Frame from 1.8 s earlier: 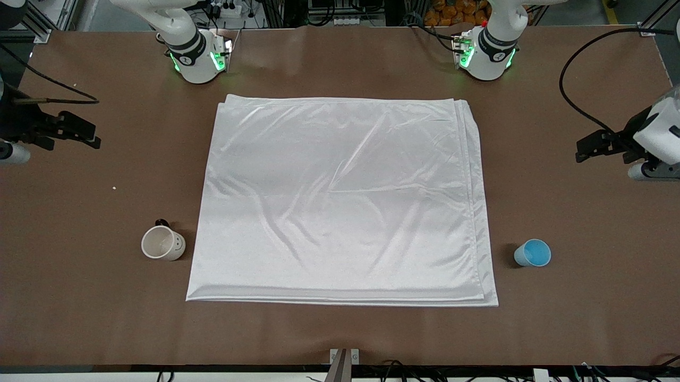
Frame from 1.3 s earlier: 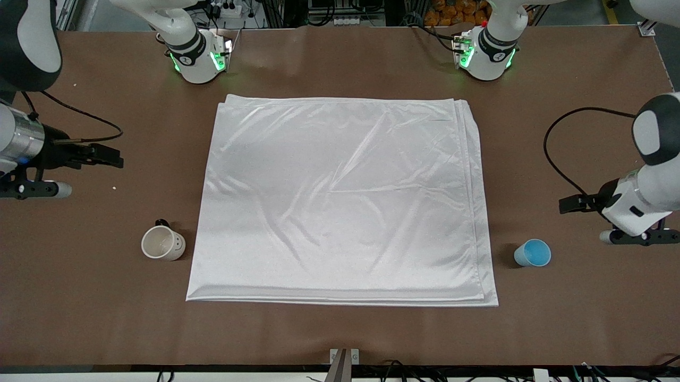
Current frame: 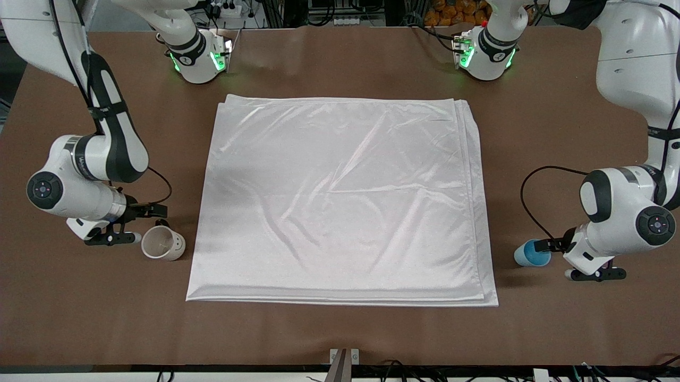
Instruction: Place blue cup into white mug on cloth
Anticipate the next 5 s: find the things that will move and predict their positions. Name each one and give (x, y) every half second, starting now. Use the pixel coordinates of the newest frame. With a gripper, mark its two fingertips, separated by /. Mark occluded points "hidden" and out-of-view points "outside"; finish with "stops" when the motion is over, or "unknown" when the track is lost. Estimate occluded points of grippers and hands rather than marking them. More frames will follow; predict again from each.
white mug: (163, 242) (163, 242) (163, 243) (163, 247) (171, 250) (198, 250) (260, 233) (321, 216) (360, 206) stops
blue cup: (532, 254) (532, 252) (532, 251) (531, 252) (523, 254) (500, 249) (480, 243) (460, 237) (441, 232) (423, 226) (403, 216)
robot's left gripper: (538, 250)/(569, 248) (534, 253)/(557, 252) (539, 253)/(540, 253) (536, 255)/(538, 255) (532, 256)/(534, 255) (506, 250)/(507, 250) (465, 236)/(467, 236) (455, 233)/(457, 233) (454, 233)/(455, 232) (428, 223)/(429, 223) (415, 218)/(417, 217)
robot's right gripper: (132, 215)/(161, 214) (137, 221)/(164, 219) (145, 226)/(166, 224) (158, 228)/(164, 227) (161, 231)/(167, 230) (193, 229)/(200, 229) (275, 203)/(282, 203) (334, 186)/(340, 186) (355, 185)/(361, 185) (350, 188)/(369, 187) (333, 184)/(364, 185)

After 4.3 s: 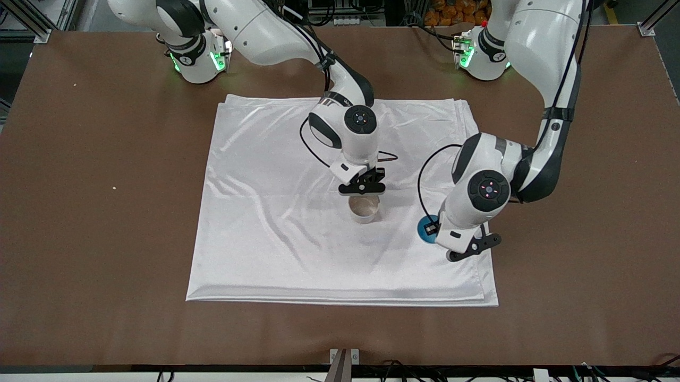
blue cup: (430, 229) (411, 221) (391, 210) (374, 200) (366, 200) stops
robot's left gripper: (439, 228)/(441, 227) (421, 220)/(422, 220) (399, 209)/(401, 208) (381, 198)/(383, 198) (373, 197)/(374, 197) (371, 200)/(373, 199) (365, 202)/(378, 197) (368, 214)/(396, 203) (431, 232)/(460, 220) (479, 231)/(509, 224) (503, 220)/(534, 212)
robot's right gripper: (355, 187)/(365, 186) (340, 185)/(368, 185) (312, 177)/(346, 179) (255, 156)/(295, 158) (146, 149)/(190, 147) (97, 163)/(140, 160) (100, 166)/(143, 163) (81, 168)/(124, 165) (47, 173)/(91, 172) (38, 169)/(84, 168) (41, 161)/(87, 160)

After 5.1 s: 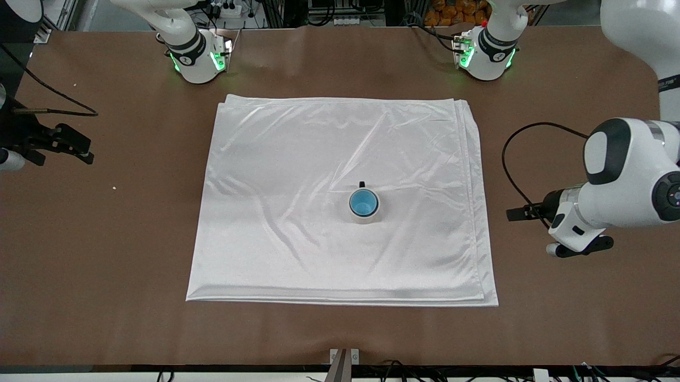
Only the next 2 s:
robot's left gripper: (508, 215)/(540, 209) (547, 188)/(585, 186) (565, 160)/(609, 159) (572, 134)/(617, 134) (574, 133)/(619, 132)

